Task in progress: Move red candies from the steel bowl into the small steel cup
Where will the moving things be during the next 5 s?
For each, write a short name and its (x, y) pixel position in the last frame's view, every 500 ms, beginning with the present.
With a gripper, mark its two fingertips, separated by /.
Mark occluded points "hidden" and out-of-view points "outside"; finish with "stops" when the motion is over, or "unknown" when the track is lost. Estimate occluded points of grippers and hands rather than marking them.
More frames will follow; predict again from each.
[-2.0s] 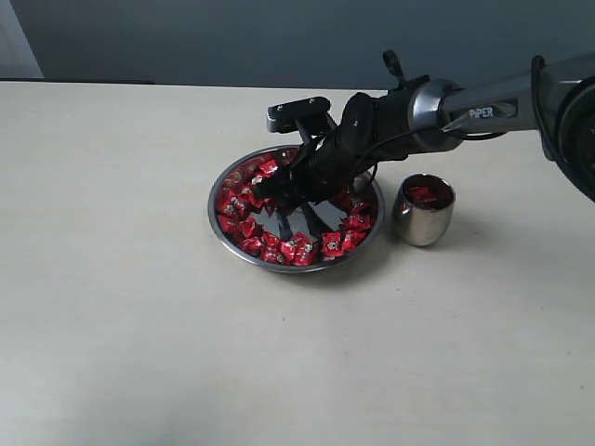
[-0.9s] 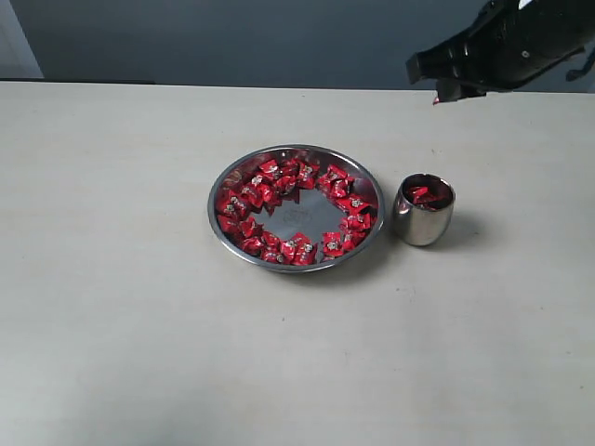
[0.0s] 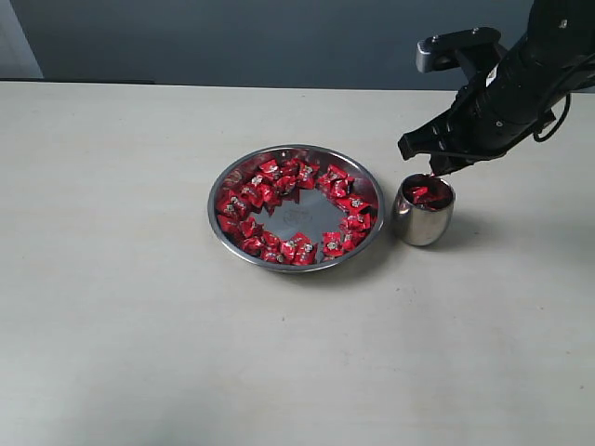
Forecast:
red wrapped candy: (437, 170) (434, 178) (431, 201) stops
red wrapped candy: (267, 194) (267, 194) (267, 194) (267, 194) (267, 194) (267, 194) hidden hidden hidden (467, 77) (442, 146)
robot's right gripper: (431, 165)/(444, 162) (427, 167)/(446, 163) (421, 169)/(452, 161) (406, 162)/(446, 156) (270, 151)/(306, 144) (240, 191)/(272, 182) (257, 206)/(264, 203) (250, 155)/(250, 155) outside (464, 80)/(465, 80) (444, 154)/(444, 154)

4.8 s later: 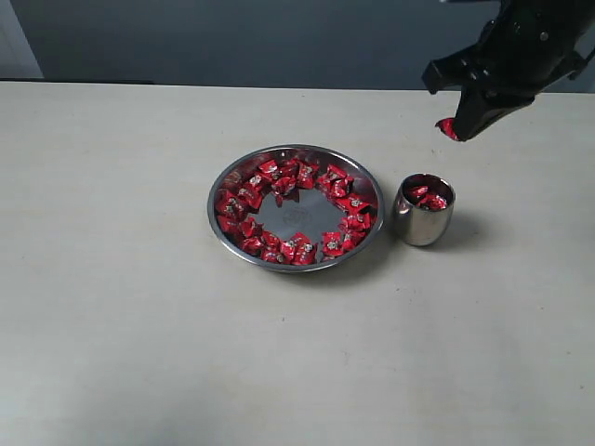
red wrapped candy: (448, 128) (435, 167) (429, 179) (425, 189) (423, 191) stops
red wrapped candy: (284, 187) (284, 187) (284, 187) (284, 187) (284, 187) (284, 187) (284, 187) (283, 189) (282, 190) (282, 191) (278, 200)
robot's right gripper: (452, 129)/(452, 129) (440, 169)/(440, 169) (436, 160)/(436, 160) (425, 160)/(446, 157) (386, 151)/(411, 152) (263, 124)/(298, 114) (270, 183)/(301, 173) (269, 190)/(300, 182) (266, 177)/(298, 172) (268, 188)/(300, 183) (274, 196)/(287, 194)

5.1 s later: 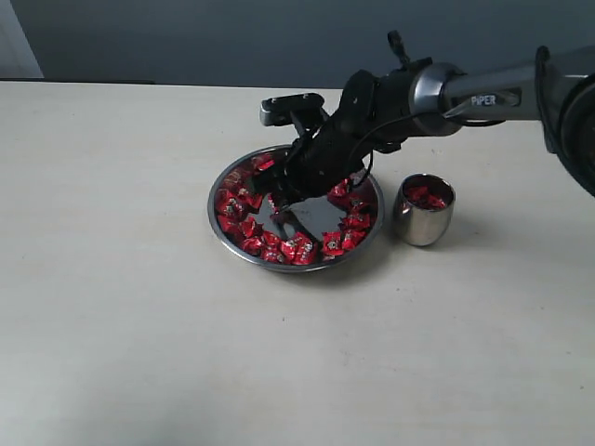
red wrapped candy: (277, 202) (305, 46) (417, 34) (443, 141) (430, 173) (428, 192) stops
red wrapped candy: (305, 253) (305, 253) (305, 253) (305, 253) (305, 253) (305, 253) (305, 253) (305, 253) (305, 253) (306, 253) (312, 239)
robot's right gripper: (274, 200)/(287, 197) (303, 48)/(304, 47) (418, 24)/(419, 24) (440, 131)/(441, 131) (428, 165)/(429, 164) (414, 168)/(442, 160) (401, 168)/(429, 162) (277, 206)/(310, 194) (281, 247)/(313, 232) (289, 253)/(314, 240) (300, 241)/(300, 241)

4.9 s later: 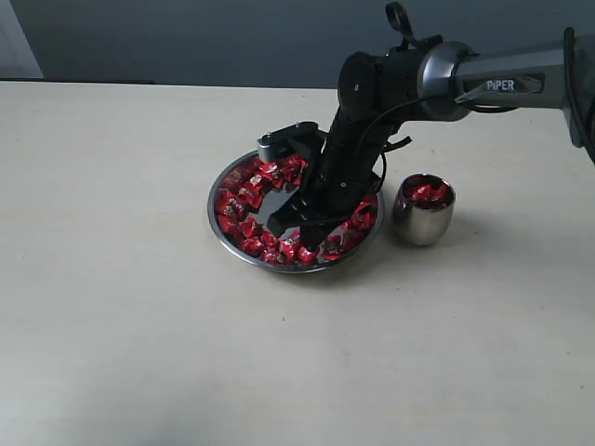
red wrapped candy: (308, 254) (328, 179) (378, 129) (424, 135) (431, 157) (425, 183) (423, 193) stops
red wrapped candy: (291, 245) (282, 231) (276, 223) (276, 223) (276, 223) (276, 223) (276, 223) (276, 223) (276, 223) (277, 223) hidden
robot's right gripper: (301, 247)/(302, 246) (293, 175)/(293, 175) (374, 112)/(374, 112) (422, 124)/(422, 124) (426, 144)/(426, 143) (426, 166)/(427, 166) (407, 170)/(432, 161) (268, 170)/(292, 163) (264, 211)/(286, 203) (257, 222)/(276, 214) (266, 212)/(267, 212)

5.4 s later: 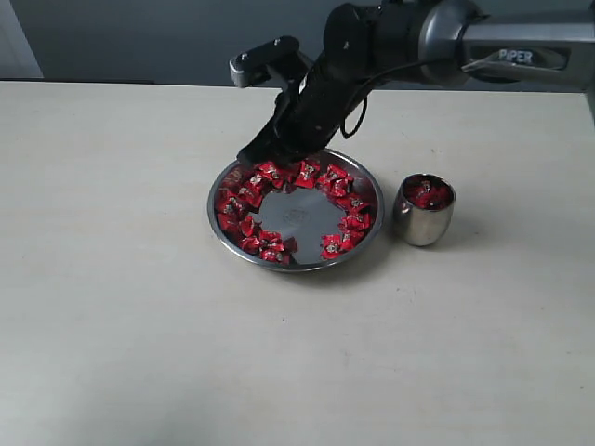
red wrapped candy: hidden hidden (434, 167) (433, 189) (431, 188) (423, 190) (422, 189) stops
red wrapped candy: (252, 245) (252, 245) (252, 245) (252, 245) (252, 245) (252, 245) (252, 245) (252, 245) (252, 245) (252, 245) (256, 226)
robot's right gripper: (271, 166)/(272, 166) (382, 126)/(383, 126) (420, 157)/(421, 157) (422, 181)/(423, 181) (420, 178)/(421, 178) (410, 182)/(433, 172) (408, 176)/(430, 167) (373, 171)/(396, 166) (242, 221)/(263, 211) (243, 241)/(270, 229) (248, 250)/(272, 238)

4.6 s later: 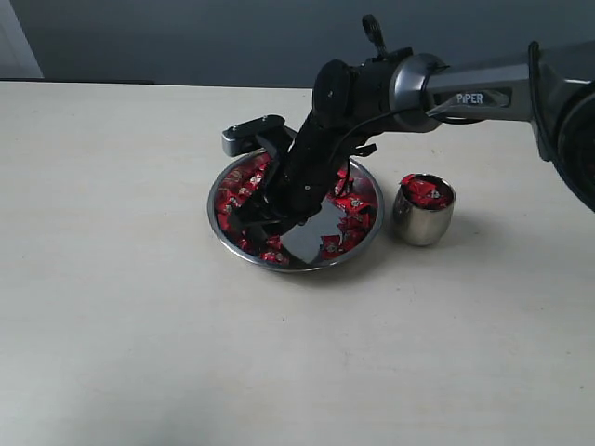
red wrapped candy: (252, 245) (257, 221) (263, 196) (317, 181) (384, 167) (423, 164) (420, 174) (417, 181) stops
red wrapped candy: (271, 241) hidden hidden hidden hidden (439, 165) (437, 177) (437, 184) stops
robot's right gripper: (243, 243)/(271, 230) (252, 247)/(268, 239) (267, 217)/(277, 211) (329, 145)/(339, 140) (419, 154)/(431, 149) (432, 160)/(443, 155) (431, 173)/(443, 167) (430, 183)/(442, 178) (432, 182)/(447, 175) (432, 182)/(448, 174) (440, 171)/(456, 163)

